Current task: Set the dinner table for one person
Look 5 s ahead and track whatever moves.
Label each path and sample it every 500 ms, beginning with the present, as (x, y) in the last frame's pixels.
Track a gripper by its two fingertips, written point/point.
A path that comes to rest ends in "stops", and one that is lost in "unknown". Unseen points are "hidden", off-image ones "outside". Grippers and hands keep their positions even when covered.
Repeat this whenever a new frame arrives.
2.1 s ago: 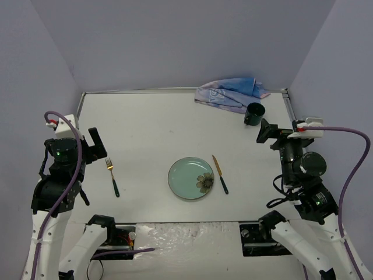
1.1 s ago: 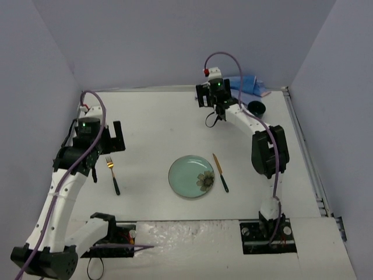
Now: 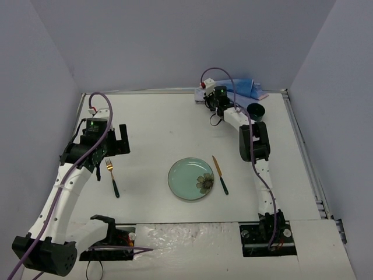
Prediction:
blue Elsa cloth placemat: (229, 96) (196, 108) (163, 127) (159, 130) (159, 130) (160, 130) (159, 130) (158, 131) (154, 125) (151, 115) (148, 105)
robot's left gripper: (103, 148)/(127, 146) (101, 147)/(125, 144) (113, 142)/(135, 140) (159, 131)/(178, 133) (170, 133)/(182, 135) (171, 132)/(179, 133) (173, 134)/(175, 135) (169, 133)/(170, 133) (163, 131)/(164, 131) (161, 128)/(162, 128) (121, 93)/(122, 93)
robot's right gripper: (208, 103)/(209, 103) (153, 136)/(157, 131) (170, 122)/(187, 113) (203, 134)/(223, 135) (203, 133)/(221, 135) (200, 134)/(218, 136) (196, 132)/(213, 134) (184, 131)/(198, 132) (179, 130)/(190, 130) (183, 133)/(184, 133) (190, 104)/(191, 104)

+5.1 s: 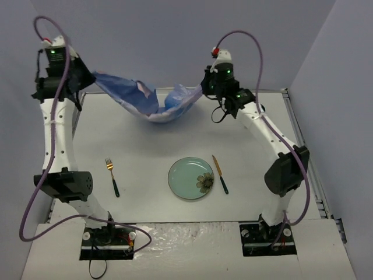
blue Elsa cloth placemat: (147, 103) (142, 112) (140, 115) (141, 95) (139, 95) (137, 96) (136, 100) (137, 104) (138, 90) (144, 84) (149, 105)
robot's left gripper: (94, 78)/(95, 78) (56, 76)/(57, 75) (65, 78)/(66, 78) (72, 65)/(73, 64) (78, 91)/(79, 90) (82, 106)/(83, 105) (53, 58)/(54, 57) (56, 60)/(57, 59) (70, 53)/(70, 52) (78, 52)/(79, 51) (105, 133)/(106, 133)
robot's right gripper: (201, 84)/(202, 84) (225, 66)/(226, 66) (214, 66)/(216, 66) (200, 61)/(201, 61) (206, 88)/(207, 87) (203, 105)/(204, 104) (218, 67)/(219, 67) (220, 58)/(221, 57) (200, 52)/(201, 52) (203, 64)/(204, 63) (205, 130)/(205, 129)

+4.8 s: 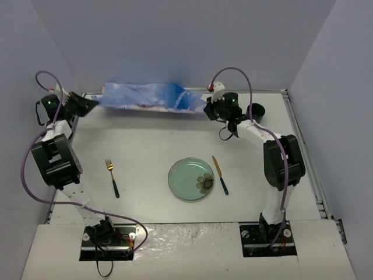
blue Elsa cloth placemat: (152, 98) (147, 112) (144, 121) stops
robot's left gripper: (98, 102)/(99, 102) (87, 127)/(88, 126) (83, 142)/(86, 139) (79, 135)/(90, 124) (95, 143)/(101, 138) (95, 151)/(99, 147) (93, 154)/(97, 150) (93, 157)/(96, 153) (92, 162)/(94, 158) (81, 145)/(90, 136) (93, 144)/(101, 137)
robot's right gripper: (205, 109)/(206, 109) (196, 131)/(196, 131) (194, 141)/(203, 138) (191, 106)/(200, 103) (189, 120)/(197, 117) (189, 120)/(196, 117) (191, 121)/(198, 118) (191, 121)/(199, 118) (191, 122)/(199, 118) (187, 108)/(203, 102) (195, 108)/(213, 104)

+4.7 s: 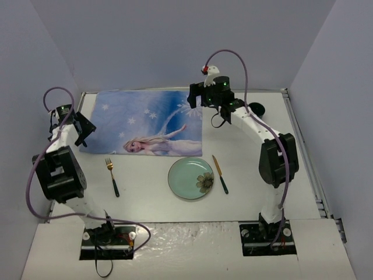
robot's left gripper: (85, 140)/(93, 132) (93, 145)/(101, 137) (90, 149)/(99, 140) (90, 151)/(98, 143) (89, 153)/(98, 145) (89, 155)/(97, 146) (89, 157)/(97, 148) (86, 159)/(99, 146) (111, 144)/(128, 134) (154, 179)/(169, 175) (168, 178)/(179, 174)
robot's right gripper: (188, 100)/(206, 95) (198, 117)/(216, 113) (202, 120)/(221, 115) (202, 121)/(221, 117) (202, 122)/(221, 119) (202, 124)/(221, 120) (202, 123)/(221, 120) (202, 122)/(221, 119) (207, 123)/(226, 119) (211, 132)/(230, 128) (214, 136)/(232, 131)

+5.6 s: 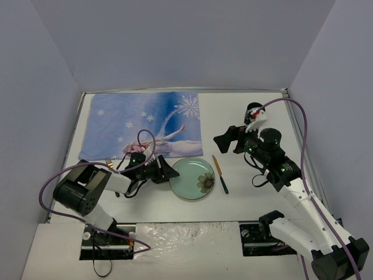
green plate with flower: (192, 178) (189, 180) (165, 145) (143, 124) (136, 119) (137, 123) stops
robot's left gripper: (174, 177)/(179, 175) (172, 181)/(173, 180) (147, 148)/(147, 147) (121, 128)/(121, 127) (123, 128)/(123, 127) (124, 129)/(124, 128) (125, 134)/(126, 129) (107, 141)/(117, 128) (91, 150)/(110, 138) (103, 156)/(123, 149) (100, 157)/(121, 150)
robot's right gripper: (214, 138)/(233, 134) (214, 138)/(233, 134) (214, 135)/(233, 130) (214, 134)/(233, 128) (212, 133)/(231, 127) (211, 132)/(230, 127) (211, 132)/(230, 127) (218, 129)/(239, 126) (231, 120)/(252, 126) (240, 117)/(256, 125) (241, 114)/(252, 120)

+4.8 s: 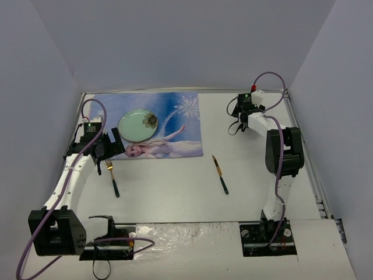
dark green mug: (254, 114) (254, 114) (253, 113) (239, 105) (205, 83) (192, 94) (189, 97) stops
robot's left gripper: (101, 157)/(122, 150) (100, 157)/(121, 150) (100, 157)/(121, 150) (100, 157)/(121, 150) (100, 156)/(121, 149) (100, 156)/(121, 149) (100, 156)/(121, 150) (100, 156)/(121, 150) (100, 157)/(122, 150) (99, 166)/(119, 157) (106, 190)/(122, 180)
robot's right gripper: (240, 114)/(252, 120) (243, 115)/(253, 119) (249, 117)/(251, 118) (237, 113)/(239, 113) (206, 88)/(208, 87) (193, 102)/(195, 101) (192, 100)/(194, 99) (191, 103)/(193, 102) (189, 107)/(202, 100) (201, 105)/(219, 102) (202, 111)/(221, 109)

